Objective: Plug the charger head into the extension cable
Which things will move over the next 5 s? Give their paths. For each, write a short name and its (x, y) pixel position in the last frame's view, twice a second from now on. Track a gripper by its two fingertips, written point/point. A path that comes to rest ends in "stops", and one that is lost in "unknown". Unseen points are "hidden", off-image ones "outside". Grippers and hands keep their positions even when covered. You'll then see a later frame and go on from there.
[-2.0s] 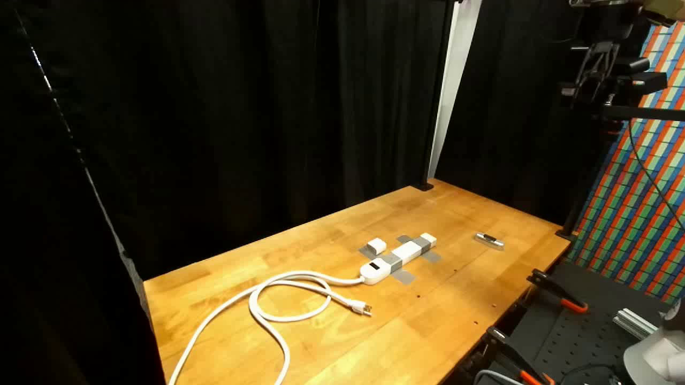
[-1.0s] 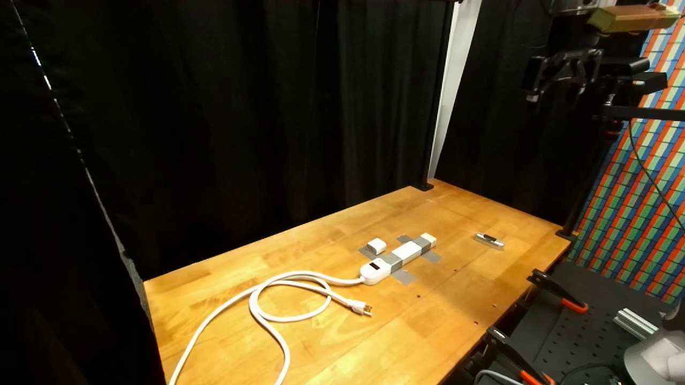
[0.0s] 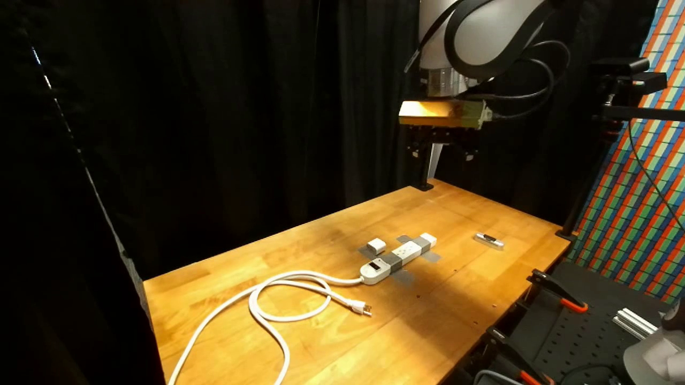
gripper: (462, 167)/(422, 165) (438, 173)/(404, 163) (439, 175)/(405, 165) (443, 176)/(411, 171) (395, 187)/(371, 179) (384, 207)/(363, 194) (380, 231)/(360, 217) (381, 248)/(361, 234) stops

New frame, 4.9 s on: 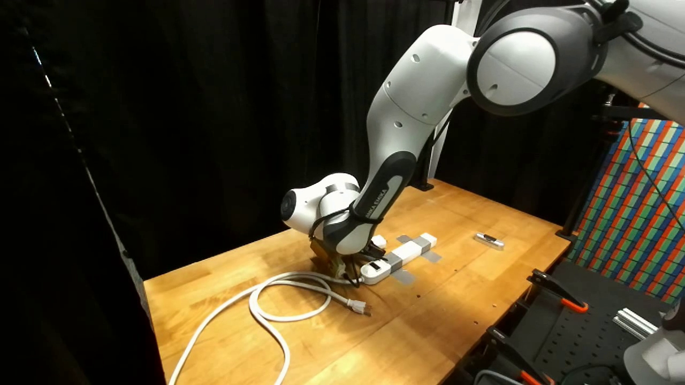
white charger head: (377, 243) (378, 242) (378, 231) (378, 221) (382, 222) (394, 228) (406, 235) (405, 236) (394, 233) (400, 239) (401, 240)
gripper: (382, 251)/(365, 236) (380, 245)/(371, 237) (381, 243)/(372, 236) (380, 219)/(373, 212) (383, 224)/(376, 215) (399, 237)/(391, 229) (412, 237)/(402, 231) (411, 239)/(401, 232) (397, 235)/(389, 228) (406, 242)/(398, 236) (407, 245)/(397, 238)

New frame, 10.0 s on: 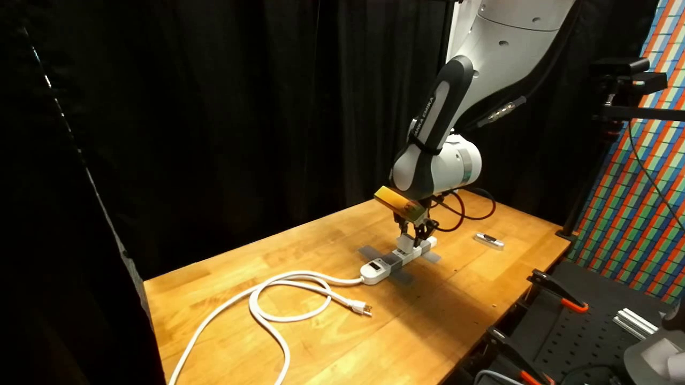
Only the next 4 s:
gripper: (416, 245)/(404, 238) (416, 245)/(404, 237) (413, 247)/(401, 239) (413, 247)/(401, 240) (412, 247)/(400, 240) (412, 248)/(400, 240) (411, 265)/(390, 253) (414, 256)/(390, 241) (435, 212)/(409, 201)

